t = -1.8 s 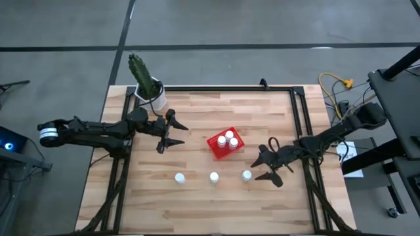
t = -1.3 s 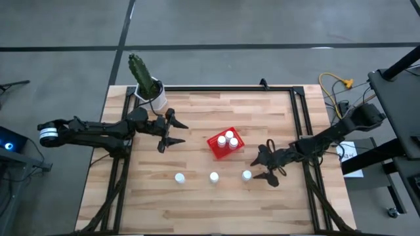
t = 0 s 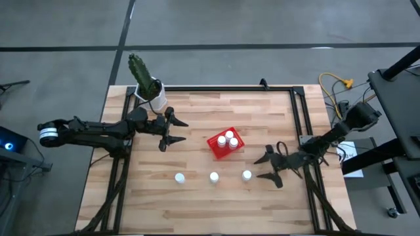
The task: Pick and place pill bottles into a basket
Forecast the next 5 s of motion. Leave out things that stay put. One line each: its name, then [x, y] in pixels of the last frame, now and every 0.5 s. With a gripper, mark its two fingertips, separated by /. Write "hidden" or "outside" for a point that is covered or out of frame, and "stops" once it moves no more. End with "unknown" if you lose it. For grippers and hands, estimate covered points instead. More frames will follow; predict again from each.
white pill bottle: [247, 176] [247, 176] [247, 176] [247, 176] [247, 176] [247, 176] [245, 173] [242, 165] [240, 153] [235, 146] [232, 140]
robot's left gripper: [189, 126]/[186, 138] [188, 125]/[186, 137] [188, 125]/[186, 137] [188, 125]/[186, 137] [188, 125]/[186, 137] [188, 125]/[186, 137] [188, 124]/[186, 136] [190, 123]/[188, 135] [199, 121]/[198, 133] [212, 118]/[210, 130] [221, 130]/[217, 142]
robot's right gripper: [256, 176]/[254, 164] [257, 179]/[254, 168] [254, 180]/[252, 168] [249, 181]/[247, 169] [246, 183]/[244, 171] [243, 181]/[242, 169] [243, 177]/[242, 171] [238, 169]/[238, 163] [237, 156]/[236, 150] [230, 149]/[230, 143] [228, 144]/[229, 137]

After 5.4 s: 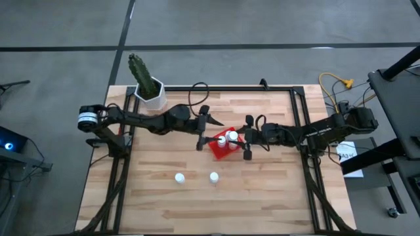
white pill bottle: [232, 137] [232, 136] [232, 134] [231, 134] [230, 132] [227, 134] [221, 136] stops
robot's right gripper: [229, 140]/[229, 134] [228, 139]/[229, 133] [228, 137]/[228, 131] [227, 138]/[228, 131] [226, 136]/[227, 130] [223, 137]/[223, 131] [216, 140]/[216, 134] stops

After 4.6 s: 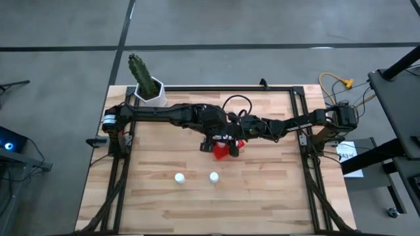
white pill bottle: [219, 136] [219, 137] [219, 137] [219, 137] [219, 137] [219, 137] [219, 138] [217, 138] [214, 140] stops
robot's left gripper: [221, 127]/[219, 139] [220, 131]/[219, 138] [218, 132]/[217, 139] [216, 130]/[215, 136] [217, 132]/[216, 138] [218, 134]/[217, 140] [219, 134]/[218, 140] [218, 133]/[217, 139] [217, 136]/[216, 142] stops
robot's right gripper: [215, 139]/[215, 133] [215, 139]/[215, 133] [215, 141]/[215, 132] [216, 142]/[217, 130] [227, 136]/[227, 125] [232, 123]/[233, 113] [234, 121]/[236, 111] stops

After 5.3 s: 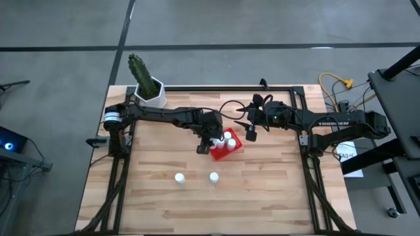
robot's left gripper: [216, 138]/[214, 143] [216, 137]/[214, 146] [217, 130]/[215, 140] [205, 124]/[204, 135] [191, 127]/[191, 138] [190, 131]/[190, 141] [190, 134]/[189, 145] stops
robot's right gripper: [234, 121]/[236, 111] [234, 121]/[236, 111] [234, 121]/[236, 111] [234, 122]/[236, 113] [240, 136]/[239, 126] [244, 153]/[240, 144] [229, 171]/[225, 162] [225, 166]/[222, 157] [221, 173]/[218, 164] [218, 177]/[215, 168] [218, 179]/[214, 170]

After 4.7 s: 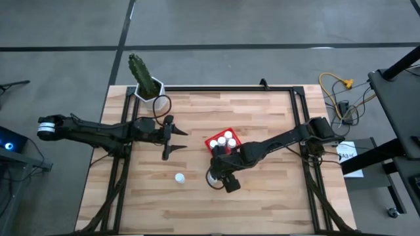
white pill bottle: [214, 178] [214, 178] [214, 178] [214, 178] [214, 176] [212, 173] [209, 170] [210, 168] [210, 166] [210, 167] [211, 171]
robot's left gripper: [188, 135]/[187, 146] [188, 135]/[187, 146] [188, 135]/[187, 146] [188, 135]/[187, 146] [188, 136]/[187, 146] [188, 136]/[187, 146] [187, 133]/[187, 143] [185, 127]/[185, 137] stops
robot's right gripper: [218, 179]/[214, 169] [217, 180]/[214, 171] [216, 182]/[212, 173] [214, 183]/[211, 174] [214, 182]/[210, 173] [212, 181]/[208, 171] [205, 176]/[206, 163] [202, 176]/[208, 169] [205, 177]/[213, 171] [206, 171]/[214, 164] [206, 174]/[215, 167]

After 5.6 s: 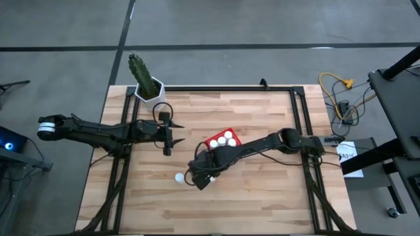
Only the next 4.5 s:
white pill bottle: [211, 176] [211, 176] [211, 176] [210, 177] hidden hidden hidden hidden [230, 135] [226, 140]
robot's left gripper: [184, 128]/[185, 138] [184, 128]/[184, 138] [184, 128]/[184, 138] [184, 128]/[184, 138] [184, 128]/[184, 138] [184, 128]/[184, 138] [184, 128]/[185, 138] [189, 136]/[187, 147] [191, 133]/[189, 144] [197, 132]/[194, 143]
robot's right gripper: [206, 177]/[214, 170] [207, 177]/[215, 170] [205, 174]/[214, 168] [204, 177]/[214, 172] [206, 180]/[215, 175] [207, 181]/[212, 177] [200, 173]/[204, 168] [210, 152]/[213, 146] [227, 139]/[231, 134] [220, 150]/[222, 144]

